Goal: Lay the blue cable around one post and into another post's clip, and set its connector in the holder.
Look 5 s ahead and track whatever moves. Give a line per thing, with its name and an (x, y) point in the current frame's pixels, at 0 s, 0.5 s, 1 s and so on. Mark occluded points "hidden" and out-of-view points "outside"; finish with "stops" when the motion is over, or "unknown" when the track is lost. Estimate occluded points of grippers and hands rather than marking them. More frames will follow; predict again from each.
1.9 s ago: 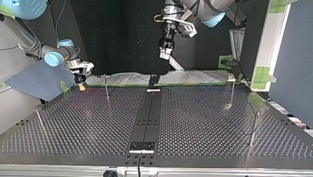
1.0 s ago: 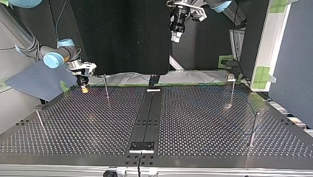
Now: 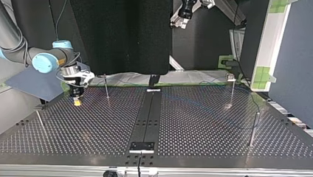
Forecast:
blue cable with connector: (195, 102) (188, 98) (182, 95) (177, 93) (175, 92) (174, 90) (167, 86) (152, 76) (143, 70) (138, 67) (137, 66)
robot's right gripper: (79, 100) (66, 101) (56, 95) (39, 91) (36, 94) (34, 96) (34, 96) (33, 95) (32, 96) (33, 99) (35, 101)

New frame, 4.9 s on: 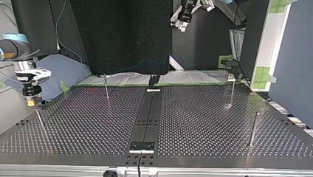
robot's right gripper: (35, 101) (37, 102) (40, 102) (40, 105) stops

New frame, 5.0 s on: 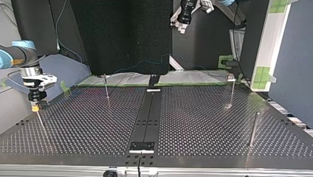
robot's left gripper: (181, 31) (181, 31) (182, 31) (182, 31) (180, 31) (177, 37) (172, 46) (167, 51) (171, 52) (167, 54) (152, 47)
robot's right gripper: (40, 105) (38, 105) (33, 104) (30, 97) (26, 92) (54, 85) (67, 79) (89, 68) (95, 64) stops

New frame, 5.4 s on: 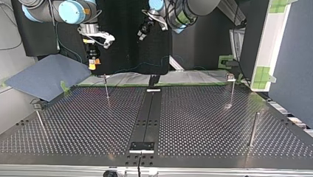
robot's left gripper: (140, 37) (139, 38) (139, 39) (137, 38) (137, 39) (135, 40) (129, 49) (125, 57) (119, 67) (112, 74) (113, 79)

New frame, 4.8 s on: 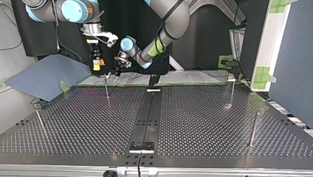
blue cable with connector: (136, 66) (136, 66) (136, 66) (136, 66) (136, 69) (136, 73) (135, 77) (135, 80) (135, 84) stops
robot's left gripper: (112, 80) (115, 76) (116, 71) (122, 71) (121, 79) (128, 84) (130, 90) (130, 91) (144, 97) (153, 93) (155, 92)

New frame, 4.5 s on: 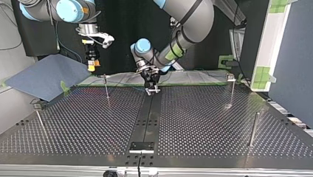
blue cable with connector: (135, 87) (135, 85) (135, 83) (135, 81) (135, 79) (136, 80) (137, 85) (137, 87) (138, 87) (140, 87) (141, 88)
robot's left gripper: (153, 93) (155, 92) (163, 86) (174, 85) (178, 83) (181, 89) (184, 97) (187, 100) (190, 99) (194, 98) (212, 104)

